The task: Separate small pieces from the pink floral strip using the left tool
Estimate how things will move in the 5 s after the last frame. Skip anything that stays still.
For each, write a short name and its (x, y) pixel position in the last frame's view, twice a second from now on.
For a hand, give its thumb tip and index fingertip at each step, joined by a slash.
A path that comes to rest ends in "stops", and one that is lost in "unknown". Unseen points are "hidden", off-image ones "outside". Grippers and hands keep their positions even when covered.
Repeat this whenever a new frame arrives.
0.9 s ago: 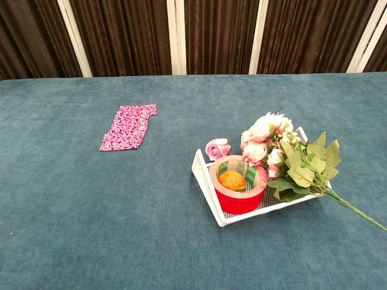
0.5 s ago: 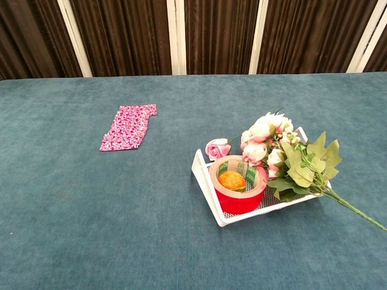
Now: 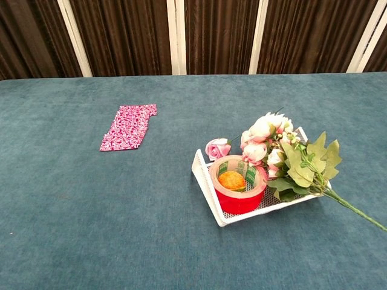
pink patterned card: (121, 141) (121, 141) (121, 141) (121, 141) (121, 141) (123, 141) (124, 142) (116, 151) (108, 161) (99, 171) (97, 173)
left robot hand: outside outside outside (47, 111)/(82, 100) (66, 129)/(96, 119) (89, 149)/(115, 137) (95, 156)/(122, 142) (84, 165)/(113, 151) (73, 174)/(105, 161) (62, 179)/(96, 170) (73, 154)/(106, 145)

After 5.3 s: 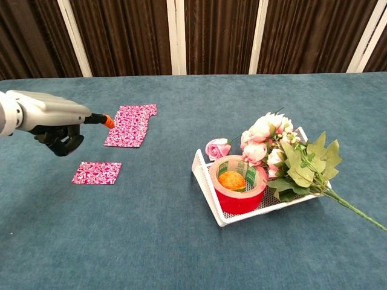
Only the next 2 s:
pink patterned card: (125, 138) (125, 138) (122, 138) (106, 138) (73, 140)
left robot hand: (82, 137)/(113, 127) (95, 139)/(120, 131) (100, 148)/(122, 139) (81, 152)/(104, 141) (46, 151)/(69, 142)

